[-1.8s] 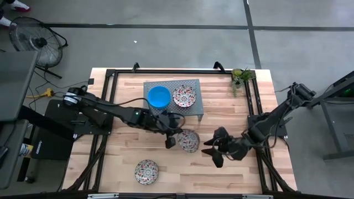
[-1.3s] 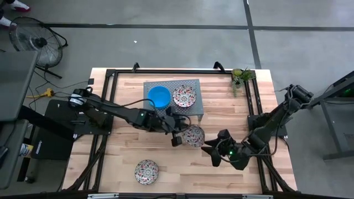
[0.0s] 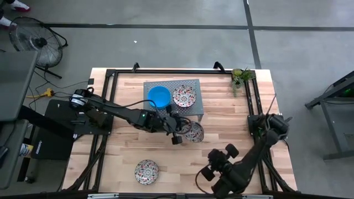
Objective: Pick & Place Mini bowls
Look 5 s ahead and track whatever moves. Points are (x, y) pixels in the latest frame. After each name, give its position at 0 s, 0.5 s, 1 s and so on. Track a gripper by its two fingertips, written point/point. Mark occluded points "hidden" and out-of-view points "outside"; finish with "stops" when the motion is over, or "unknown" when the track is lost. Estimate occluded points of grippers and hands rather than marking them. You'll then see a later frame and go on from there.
floral patterned mini bowl: (193, 132) (194, 130) (196, 126) (196, 125) (195, 124) (195, 127) (197, 131) (204, 129) (210, 117) (210, 106) (198, 99)
robot's left gripper: (188, 122)/(188, 122) (188, 120)/(188, 120) (189, 118)/(189, 118) (190, 117)/(190, 117) (191, 117)/(191, 117) (193, 120)/(193, 120) (193, 123)/(193, 123) (193, 123)/(193, 128) (183, 109)/(183, 117) (163, 96)/(166, 104) (143, 94)/(146, 101)
robot's right gripper: (211, 154)/(213, 153) (208, 145)/(209, 144) (206, 132)/(213, 125) (204, 127)/(212, 120) (203, 124)/(210, 117) (207, 121)/(208, 120) (208, 122)/(208, 122) (212, 122)/(212, 122) (220, 112)/(220, 112) (217, 99)/(217, 99) (202, 94)/(202, 94)

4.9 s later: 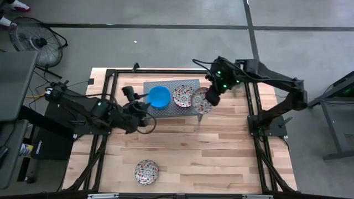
floral patterned mini bowl: (202, 101) (186, 94) (182, 86) (182, 86) (184, 90) (183, 92) (183, 93) (183, 93) (183, 93) (183, 94) (184, 98)
robot's left gripper: (148, 94)/(151, 102) (131, 88)/(134, 95) (136, 105)/(136, 114) (136, 111)/(135, 119) (142, 111)/(141, 117) (139, 104)/(138, 110) (138, 100)/(138, 106) stops
robot's right gripper: (207, 95)/(207, 94) (190, 92)/(190, 91) (187, 83)/(187, 83) (192, 85)/(192, 85) (194, 87)/(194, 87) (192, 89)/(192, 89) (192, 89)/(192, 89) (192, 91)/(192, 91) (192, 91)/(192, 91) (191, 91)/(191, 91) (192, 95)/(192, 95)

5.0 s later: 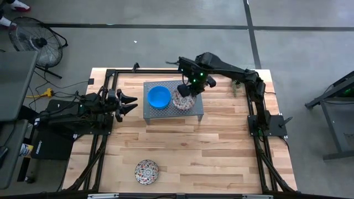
robot's right gripper: (193, 96)/(193, 96) (195, 96)/(195, 96) (194, 94)/(195, 94) (192, 92)/(193, 92) (192, 88)/(195, 87) (191, 86)/(195, 85) (194, 93)/(194, 93) (190, 94)/(190, 94) (190, 96)/(190, 96) stops

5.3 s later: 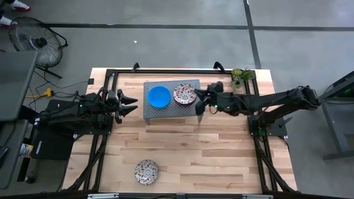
robot's left gripper: (138, 101)/(138, 106) (137, 114)/(134, 120) (134, 127)/(131, 132) (132, 129)/(129, 134) (133, 129)/(132, 134) (135, 123)/(136, 128) stops
robot's right gripper: (192, 91)/(192, 91) (211, 91)/(211, 91) (215, 99)/(215, 99) (217, 101)/(217, 101) (210, 119)/(210, 119) (190, 150)/(190, 150) (174, 152)/(174, 152) (153, 160)/(153, 160) (152, 170)/(152, 170) (157, 172)/(159, 170) (154, 171)/(159, 169)

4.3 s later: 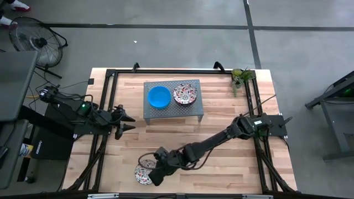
floral patterned mini bowl: (147, 172) (147, 172) (147, 172) (147, 172) (147, 170) (150, 169) (162, 160) (170, 148) (173, 139) (174, 123) (177, 110)
robot's right gripper: (154, 171)/(155, 171) (155, 171)/(160, 168) (153, 169)/(159, 167) (154, 168)/(158, 167) (156, 167)/(156, 167) (157, 167)/(157, 167) (173, 156)/(173, 156) (181, 143)/(181, 143) (183, 134)/(183, 134) (184, 122)/(184, 122) (186, 104)/(186, 104)

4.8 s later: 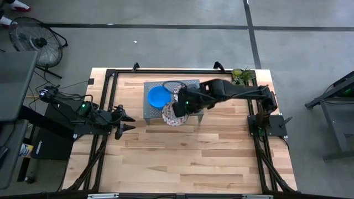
floral patterned mini bowl: (175, 113) (178, 106) (181, 99) (184, 92) stops
robot's right gripper: (185, 112)/(185, 112) (187, 95)/(187, 95) (194, 93)/(194, 93) (195, 90)/(195, 90) (195, 90)/(195, 90) (195, 91)/(195, 91) (194, 92)/(194, 92) (196, 92)/(196, 92) (195, 93)/(195, 93) (194, 93)/(197, 93) (196, 90)/(201, 90)

